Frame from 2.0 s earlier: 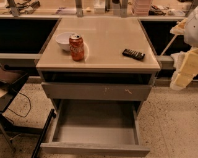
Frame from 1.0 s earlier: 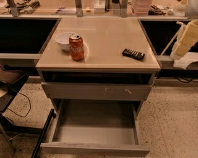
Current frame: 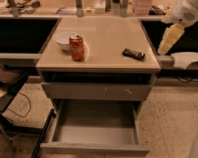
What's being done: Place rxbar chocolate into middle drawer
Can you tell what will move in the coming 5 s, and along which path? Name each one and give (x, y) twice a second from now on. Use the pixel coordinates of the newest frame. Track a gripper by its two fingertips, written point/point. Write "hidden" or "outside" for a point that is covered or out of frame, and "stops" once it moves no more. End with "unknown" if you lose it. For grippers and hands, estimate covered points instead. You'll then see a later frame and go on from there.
black rxbar chocolate bar: (133, 54) (133, 54) (133, 54) (133, 54) (133, 54) (133, 54) (133, 54) (134, 55) (139, 52) (146, 47) (154, 43)
robot gripper: (161, 53)/(162, 21) (157, 57)/(157, 27) (153, 61)/(153, 33) (146, 62)/(146, 37) (139, 62)/(139, 41) (134, 64)/(134, 44) (132, 65)/(133, 46) (130, 60)/(131, 49) (134, 55)/(135, 47) (141, 50)/(142, 41) (148, 45)/(148, 36)

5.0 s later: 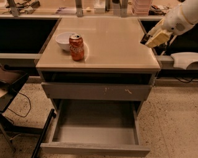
black rxbar chocolate bar: (154, 43) (165, 65) (165, 81) (162, 92) (152, 103) (142, 109) (139, 109) (127, 112) (124, 110) (123, 111) (118, 118)
robot gripper: (148, 45)/(148, 36) (156, 68)/(156, 56) (155, 84)/(156, 72) (153, 94)/(153, 82) (143, 105)/(145, 93) (134, 111)/(136, 100) (131, 110)/(133, 100) (119, 112)/(122, 104) (117, 111)/(120, 103) (115, 111)/(119, 103) (111, 118)/(114, 111)

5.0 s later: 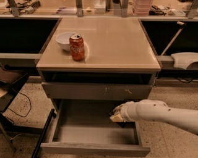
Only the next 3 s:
black rxbar chocolate bar: (118, 118) (115, 121) (113, 124) (113, 127) stops
robot gripper: (111, 118)/(114, 111) (109, 122)/(112, 114) (106, 125)/(110, 118) (108, 127)/(112, 120) (108, 128)/(112, 121) (108, 128)/(113, 120) (108, 127)/(115, 118)

